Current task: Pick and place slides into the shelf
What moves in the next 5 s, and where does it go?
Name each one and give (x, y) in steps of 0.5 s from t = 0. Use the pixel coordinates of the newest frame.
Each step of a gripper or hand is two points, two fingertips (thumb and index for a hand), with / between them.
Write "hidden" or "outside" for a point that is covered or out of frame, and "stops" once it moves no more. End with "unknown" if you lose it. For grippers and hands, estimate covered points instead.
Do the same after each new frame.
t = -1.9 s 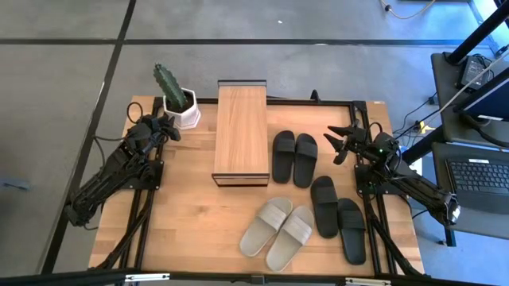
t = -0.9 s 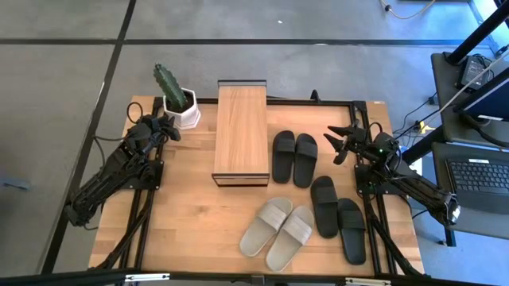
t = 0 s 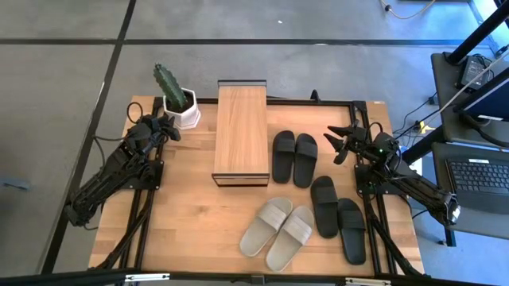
black slide sandal: (305, 160) (305, 160) (305, 160) (305, 160) (305, 160) (305, 160) (305, 160) (305, 160) (305, 160) (305, 159) (307, 150)
robot's right gripper: (324, 134)/(328, 127) (324, 135)/(327, 128) (324, 137)/(326, 129) (320, 137)/(323, 129) (318, 138)/(320, 130) (313, 145)/(315, 137) (310, 146)/(312, 138) (308, 161)/(310, 153) (308, 155)/(311, 148) (309, 150)/(309, 149) (313, 141)/(313, 140)

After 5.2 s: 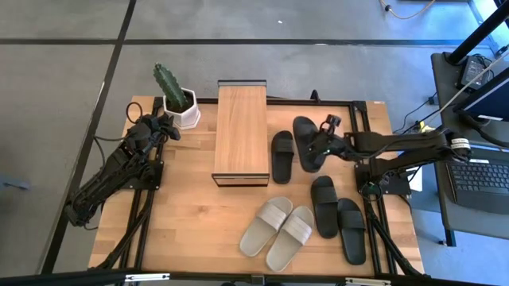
black slide sandal: (308, 144) (293, 138) (293, 122) (293, 105) (283, 89) (262, 79) (254, 80) (254, 78) (249, 82) (243, 92) (244, 94)
human hand: outside outside outside outside (334, 271)/(340, 260) (298, 247)/(307, 233) (281, 239)/(290, 223) (280, 233)/(289, 215) (270, 230)/(277, 212) (258, 235)/(266, 218) (257, 237)/(266, 219)
robot's right gripper: (311, 132)/(311, 131) (293, 125)/(293, 124) (291, 107)/(291, 107) (295, 91)/(296, 90) (287, 77)/(287, 76) (259, 68)/(259, 67) (252, 69)/(252, 69) (255, 67)/(254, 66) (249, 72)/(249, 72) (242, 83)/(242, 82) (242, 85)/(242, 84)

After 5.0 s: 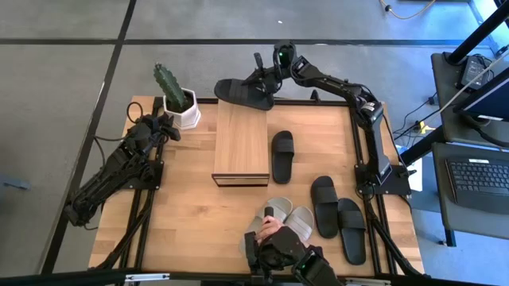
human hand: (257, 237)/(266, 219) (257, 238)/(267, 220) (256, 236)/(267, 219) (256, 236)/(266, 219) (256, 236)/(266, 221) (256, 237)/(266, 222) (255, 238)/(265, 223) (254, 239)/(265, 225) (255, 240)/(267, 227) (258, 242)/(271, 230) (261, 245)/(275, 233)

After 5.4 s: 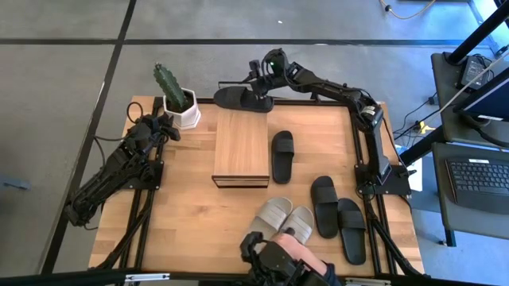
human hand: (263, 246)/(278, 236) (272, 254)/(288, 244) (290, 279)/(300, 273) outside outside outside (291, 284)/(295, 280) (292, 284)/(297, 280) outside outside outside
robot's right gripper: (243, 94)/(240, 83) (247, 92)/(244, 81) (258, 117)/(254, 108) (259, 123)/(256, 113) (262, 121)/(260, 112) (263, 118)/(261, 109) (262, 116)/(261, 107) (263, 114)/(262, 104) (249, 120)/(247, 110) (252, 128)/(250, 118) (259, 129)/(257, 119)

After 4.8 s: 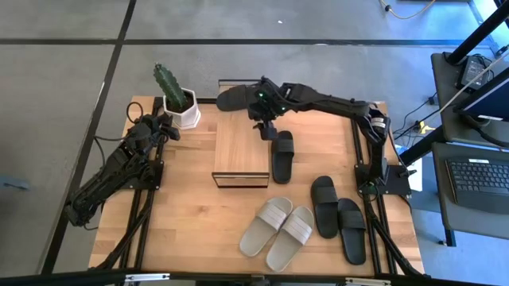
black slide sandal: (282, 156) (282, 156) (282, 156) (282, 156) (282, 155) (283, 154) (284, 147) (288, 123) (276, 117) (262, 122) (250, 126)
robot's right gripper: (254, 127)/(252, 117) (272, 135)/(272, 125) (283, 147)/(285, 137) (282, 155)/(283, 144) (286, 150)/(288, 141) (286, 147)/(287, 142) (288, 137)/(289, 136) (299, 113)/(299, 112) (275, 106)/(275, 106) (252, 104)/(252, 104) (240, 115)/(240, 114)

